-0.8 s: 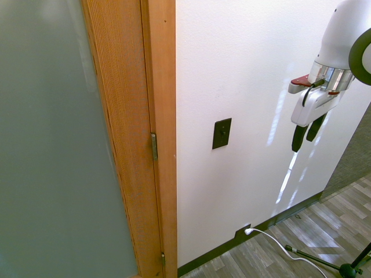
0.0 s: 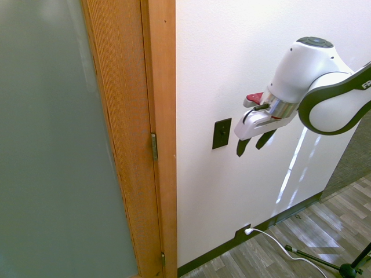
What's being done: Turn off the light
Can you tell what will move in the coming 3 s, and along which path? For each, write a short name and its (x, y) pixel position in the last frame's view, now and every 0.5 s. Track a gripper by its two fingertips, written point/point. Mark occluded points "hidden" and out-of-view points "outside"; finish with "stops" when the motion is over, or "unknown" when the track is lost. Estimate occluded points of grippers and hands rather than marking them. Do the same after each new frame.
robot gripper: (239, 156)/(257, 149) (227, 145)/(247, 138) (222, 138)/(238, 134) (222, 137)/(230, 135) (221, 140)/(226, 138) (220, 143)/(224, 141) (220, 143)/(224, 141)

